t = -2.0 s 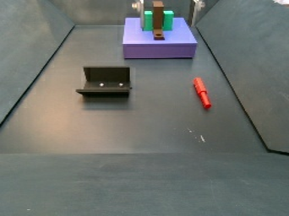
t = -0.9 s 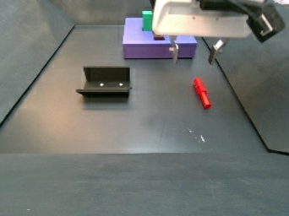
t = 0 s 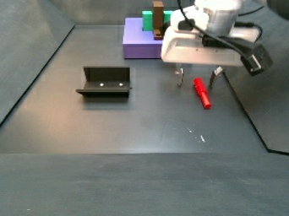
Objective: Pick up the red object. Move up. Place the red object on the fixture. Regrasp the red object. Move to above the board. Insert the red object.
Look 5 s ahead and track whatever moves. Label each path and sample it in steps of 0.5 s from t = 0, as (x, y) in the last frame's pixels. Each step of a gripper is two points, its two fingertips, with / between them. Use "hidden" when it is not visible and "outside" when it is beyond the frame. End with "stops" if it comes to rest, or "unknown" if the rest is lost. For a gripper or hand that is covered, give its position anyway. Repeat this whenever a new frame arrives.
red stepped peg: (202, 92) (199, 92) (202, 93) (205, 90) (209, 87) (215, 78) (203, 83) (186, 78) (172, 68) (160, 60) (149, 53)
gripper: (179, 83)/(208, 85) (185, 84)/(204, 86) (191, 85)/(204, 86) (193, 86)/(207, 87) (196, 87)/(210, 87) (201, 71)/(216, 71) (191, 75)/(206, 75) (176, 70)/(192, 70) (162, 55)/(178, 56) (152, 45)/(168, 47) (142, 36)/(157, 39)

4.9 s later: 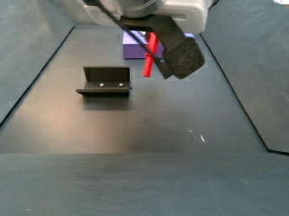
red stepped peg: (151, 53) (142, 53) (131, 54) (120, 56) (108, 58) (106, 59) (109, 67) (110, 71) stops
gripper: (144, 38)/(160, 40) (137, 36)/(152, 38) (125, 36)/(140, 38) (114, 40)/(129, 42) (101, 44)/(116, 44) (98, 45)/(113, 45) (101, 53)/(116, 54) (97, 58)/(123, 58) (94, 57)/(125, 58) (87, 53)/(122, 54) (72, 37)/(110, 39)

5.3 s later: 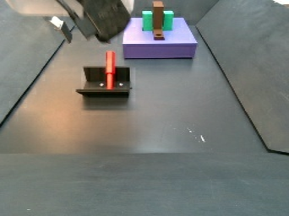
gripper: (68, 39)/(106, 40) (66, 42)/(103, 41) (65, 44)/(101, 41) (65, 45)/(102, 41) (67, 46)/(106, 47) (86, 43)/(122, 48) (90, 55)/(124, 57) (94, 63)/(126, 64) (94, 64)/(126, 64) (103, 64)/(117, 64) (104, 62)/(119, 62)

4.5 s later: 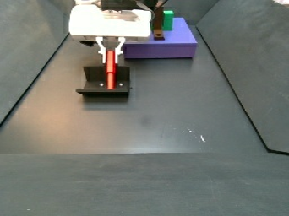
red stepped peg: (111, 70) (111, 69) (111, 68) (106, 35) hidden hidden hidden hidden hidden hidden (154, 8)
gripper: (103, 64)/(117, 64) (104, 62)/(119, 62) (104, 63)/(118, 63) (96, 27)/(113, 27) outside outside outside outside outside outside outside

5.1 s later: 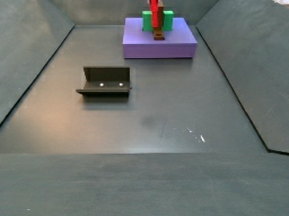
red stepped peg: (154, 8) (155, 11) (157, 14) (160, 15) stops
gripper: (146, 2)/(159, 1) (146, 7)/(159, 6) (150, 9)/(162, 8) (153, 8)/(165, 8) (153, 11)/(166, 11) (153, 11)/(165, 11) (151, 11)/(164, 11) (150, 11)/(162, 11) (151, 11)/(163, 11) stops

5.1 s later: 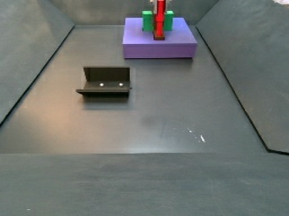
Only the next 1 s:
red stepped peg: (160, 18) (160, 23) (159, 28)
gripper: (153, 12)/(165, 11) (153, 15)/(165, 14) (151, 20)/(163, 20)

